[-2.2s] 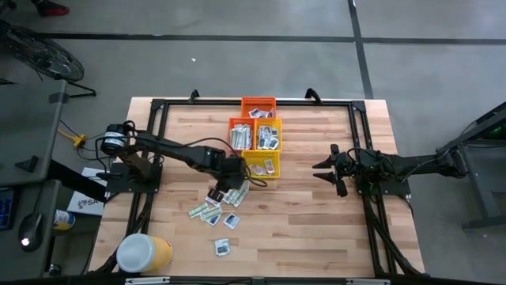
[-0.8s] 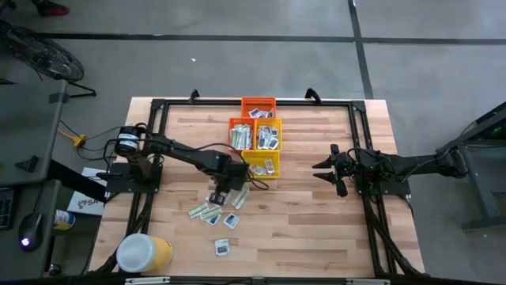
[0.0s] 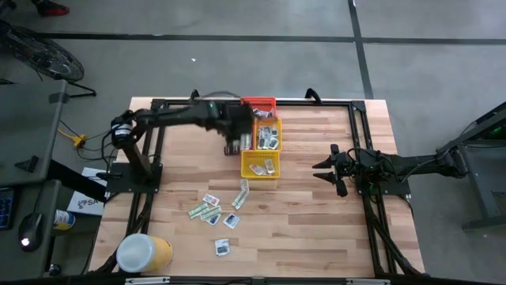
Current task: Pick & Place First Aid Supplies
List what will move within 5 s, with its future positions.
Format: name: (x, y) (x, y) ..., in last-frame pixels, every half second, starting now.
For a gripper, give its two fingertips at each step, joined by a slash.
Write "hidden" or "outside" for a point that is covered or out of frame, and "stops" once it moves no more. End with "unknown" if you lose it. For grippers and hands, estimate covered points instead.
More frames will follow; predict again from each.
robot's left gripper: (239, 135)/(239, 135) (242, 125)/(242, 125) (244, 129)/(244, 130) (244, 123)/(244, 130) (236, 114)/(238, 122) (222, 129)/(226, 137) (227, 162)/(229, 171) (240, 188)/(238, 197) (236, 203)/(231, 211) (237, 204)/(234, 210) (235, 206)/(235, 206)

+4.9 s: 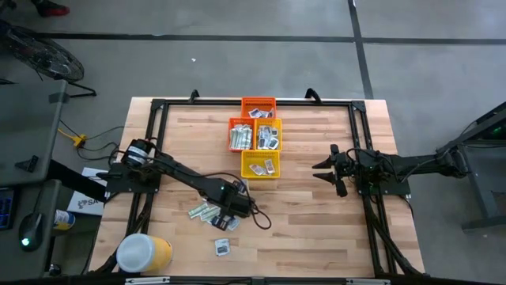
robot's left gripper: (235, 207)/(235, 207) (235, 196)/(235, 196) (240, 169)/(240, 169) (245, 133)/(245, 133) (245, 131)/(245, 131) (247, 134)/(247, 137) (239, 135)/(239, 143) (231, 143)/(233, 151) (241, 164)/(245, 171) (249, 189)/(255, 196) (248, 192)/(254, 198)

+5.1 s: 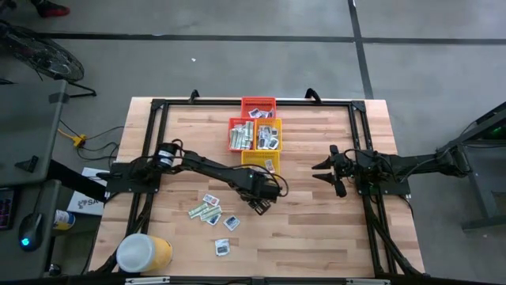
robot's left gripper: (248, 192)/(254, 198) (249, 187)/(255, 193) (246, 189)/(250, 194) (244, 199)/(244, 199) (247, 201)/(247, 201) (263, 191)/(263, 191) (265, 170)/(265, 170) (264, 166)/(264, 166) (260, 167)/(260, 167) (263, 164)/(263, 167) (263, 161)/(263, 166)

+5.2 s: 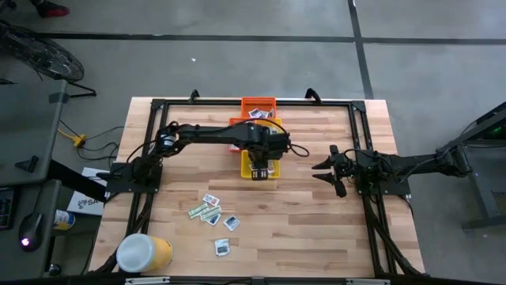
small white and red sachet: (211, 200) (211, 200) (211, 200) (211, 200) (211, 200) (211, 200) hidden hidden hidden hidden (259, 161)
robot's left gripper: (262, 158)/(262, 163) (246, 159)/(246, 165) (230, 169)/(232, 174) (211, 192)/(215, 195) (207, 192)/(212, 195) (204, 191)/(213, 197) (210, 194)/(215, 197) (211, 198)/(212, 199) (219, 192)/(219, 193) (247, 172)/(247, 172) (259, 153)/(259, 153)

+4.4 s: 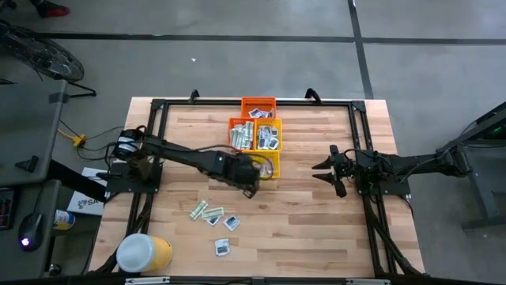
robot's left gripper: (243, 177)/(243, 177) (259, 153)/(259, 153) (258, 160)/(258, 160) (259, 156)/(257, 164) (242, 152)/(242, 157) (217, 159)/(217, 159) (204, 193)/(204, 193) (206, 202)/(200, 210) (205, 199)/(198, 208) (206, 202)/(203, 206) (204, 204)/(204, 205)

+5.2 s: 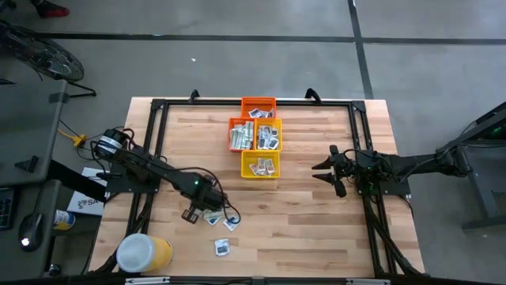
pale green wrapped bandage: (201, 208) (211, 205) (220, 180) (229, 156) (238, 131) (240, 133) stops
pale green wrapped bandage: (214, 213) (222, 211) stops
blue and white square packet: (213, 218) (221, 215) stops
robot's left gripper: (204, 204)/(204, 205) (210, 199)/(210, 199) (227, 170)/(227, 170) (229, 135)/(229, 135) (231, 132)/(231, 132) (236, 134)/(236, 134) (235, 127)/(235, 133) (224, 124)/(225, 130) (211, 137)/(216, 142) (210, 167)/(216, 171) (215, 194)/(224, 198)

